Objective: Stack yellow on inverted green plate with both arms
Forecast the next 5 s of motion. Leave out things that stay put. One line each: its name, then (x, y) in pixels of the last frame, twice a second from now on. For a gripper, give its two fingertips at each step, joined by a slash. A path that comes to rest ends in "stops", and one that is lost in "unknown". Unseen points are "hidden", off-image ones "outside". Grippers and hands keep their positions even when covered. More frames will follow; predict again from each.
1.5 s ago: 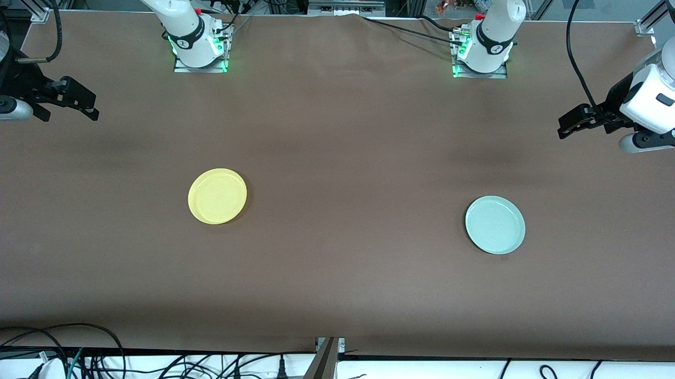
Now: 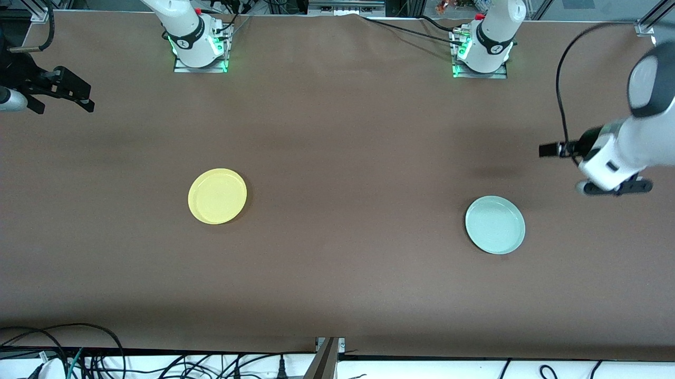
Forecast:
pale green plate: (495, 224) (495, 224) (495, 224) (495, 224) (491, 223) (486, 221) (477, 217) (454, 211) (422, 207) (403, 203) (387, 195)
robot's left gripper: (542, 152)/(579, 150) (531, 212)/(562, 217) (507, 229)/(534, 241) (507, 231)/(524, 239) (514, 236)/(516, 237) (514, 235)/(515, 235) (503, 231)/(504, 232) (478, 223)/(479, 224) (435, 212)/(436, 213) (411, 203)/(411, 203) (389, 193)/(394, 194)

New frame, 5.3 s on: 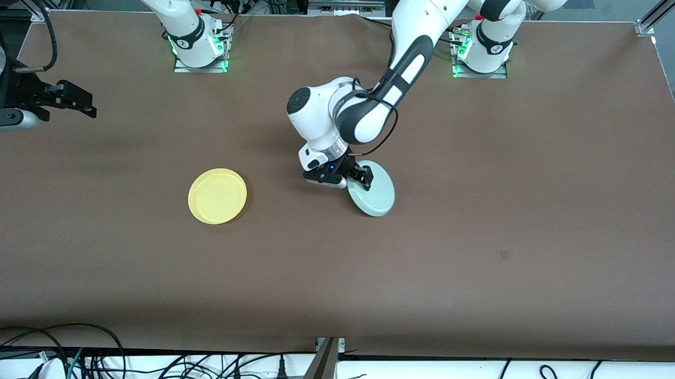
yellow plate: (217, 196) (217, 196) (217, 196) (217, 196) (217, 196) (217, 196) (217, 196) (217, 196) (217, 196) (221, 197) (240, 199)
robot's left gripper: (350, 184)/(367, 187) (327, 197)/(357, 198) (377, 218)/(409, 213) (451, 219)/(489, 213) (531, 186)/(575, 184) (588, 161)/(633, 161) (602, 150)/(648, 148) (606, 131)/(650, 129) stops
robot's right gripper: (50, 117)/(94, 114) (50, 117)/(93, 113) (52, 123)/(95, 119) (97, 159)/(133, 157) (132, 182)/(162, 180) (146, 189)/(174, 189) (159, 184)/(185, 184) (172, 188)/(198, 188) (177, 194)/(199, 195) (188, 196)/(193, 196) (206, 199)/(207, 199)

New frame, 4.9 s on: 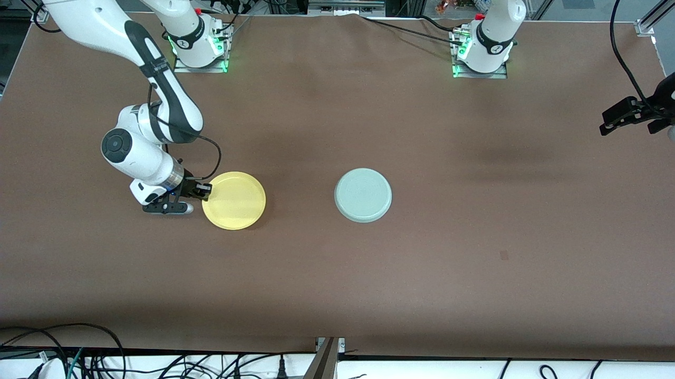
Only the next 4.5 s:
yellow plate: (233, 200) (295, 190) (347, 183) (366, 183) (368, 185) (366, 188) stops
robot's left gripper: (603, 131)/(648, 129) (603, 131)/(647, 129) (601, 131)/(646, 129) (595, 131)/(640, 130) (595, 131)/(640, 130) (589, 129)/(634, 129) (590, 129)/(634, 129) (586, 129)/(631, 129) stops
robot's right gripper: (203, 199)/(204, 199) (247, 192)/(247, 193) (324, 175)/(325, 175) (339, 175)/(340, 176) (342, 179)/(343, 180) (337, 185)/(339, 186) (319, 183)/(340, 188) (247, 177)/(277, 190) (144, 130)/(176, 141) (96, 107)/(132, 115)

